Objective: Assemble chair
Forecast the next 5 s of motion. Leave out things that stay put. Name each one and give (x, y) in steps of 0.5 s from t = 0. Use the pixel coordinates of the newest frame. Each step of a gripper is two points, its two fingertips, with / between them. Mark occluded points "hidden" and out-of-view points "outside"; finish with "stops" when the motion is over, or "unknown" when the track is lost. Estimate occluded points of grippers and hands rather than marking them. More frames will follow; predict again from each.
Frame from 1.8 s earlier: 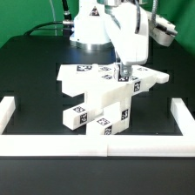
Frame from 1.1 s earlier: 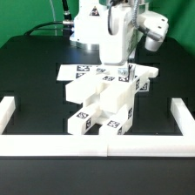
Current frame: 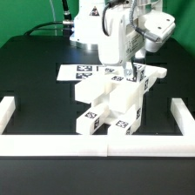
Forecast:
white toy chair: (118, 93) (118, 93) (118, 93) (118, 93) (118, 93) (118, 93) (118, 93) (118, 93) (125, 91) (130, 89) (130, 90)
gripper: (138, 68)/(133, 74) (135, 63)/(135, 77) (130, 64)/(140, 77) (127, 65)/(151, 76) (123, 67)/(153, 75) (130, 69)/(143, 73) (130, 69)/(142, 73) (133, 68)/(141, 74) (136, 68)/(140, 74) (139, 68)/(139, 74) (134, 64)/(143, 78)

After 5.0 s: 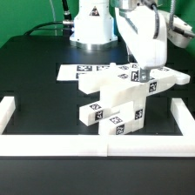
white toy chair: (130, 90) (130, 90) (130, 90) (130, 90) (129, 90) (129, 90) (129, 90) (129, 90) (130, 90) (132, 90) (134, 90)
white cube nut with tags: (137, 73) (137, 73) (137, 73) (137, 73) (133, 73) (131, 73) (131, 73) (130, 73) (131, 73) (132, 73) (133, 73)
gripper: (134, 64)/(143, 78) (128, 65)/(149, 77) (120, 68)/(151, 75) (116, 70)/(151, 72) (124, 71)/(141, 71) (124, 70)/(140, 72) (126, 69)/(139, 73) (127, 69)/(138, 73) (129, 68)/(137, 74) (132, 68)/(135, 74) (134, 68)/(135, 74)

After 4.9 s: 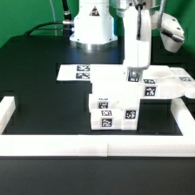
white cube nut with tags: (133, 73) (133, 73) (132, 73) (132, 73) (132, 73) (130, 73) (129, 73) (128, 73) (128, 73) (129, 73) (132, 73)
gripper: (134, 68)/(135, 74) (131, 64)/(139, 79) (125, 65)/(145, 78) (118, 67)/(149, 76) (112, 71)/(147, 75) (111, 72)/(146, 73) (120, 72)/(136, 73) (121, 71)/(136, 74) (123, 70)/(136, 75) (126, 70)/(136, 76) (131, 70)/(136, 76)

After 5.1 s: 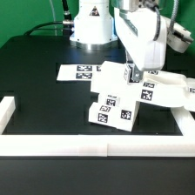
white toy chair: (139, 91) (146, 93) (152, 95) (152, 94) (151, 94) (151, 94) (151, 94) (151, 94) (150, 94) (152, 95) (156, 97)
white cube nut with tags: (132, 73) (136, 73) (142, 73) (140, 73) (139, 73) (139, 73) (139, 73) (139, 73) (137, 72) (138, 72) (140, 72)
gripper: (132, 70)/(136, 77) (139, 70)/(137, 76) (146, 71)/(142, 77) (147, 68)/(143, 81) (140, 68)/(149, 81) (132, 68)/(155, 80) (124, 70)/(156, 78) (118, 74)/(153, 78) (128, 75)/(143, 77) (128, 74)/(142, 78) (131, 73)/(142, 79)

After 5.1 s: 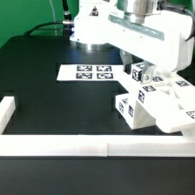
white toy chair: (158, 97) (159, 99) (160, 100) (159, 101) (158, 101) (157, 100) stops
gripper: (131, 73)/(142, 79) (133, 74)/(138, 80) (135, 74)/(135, 80) (135, 73)/(132, 79) (136, 73)/(131, 79) (137, 72)/(130, 82) (140, 62)/(136, 73) (142, 57)/(140, 69) (151, 46)/(152, 56) (158, 45)/(159, 54) (166, 40)/(170, 49)

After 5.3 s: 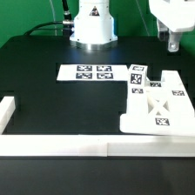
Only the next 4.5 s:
gripper: (164, 41)/(172, 49) (155, 44)/(180, 50) (151, 46)/(182, 49) (150, 45)/(179, 43) (150, 46)/(178, 43) (133, 62)/(157, 61) (131, 67)/(155, 66) (130, 78)/(152, 77) (130, 85)/(151, 85) (133, 86)/(146, 86)

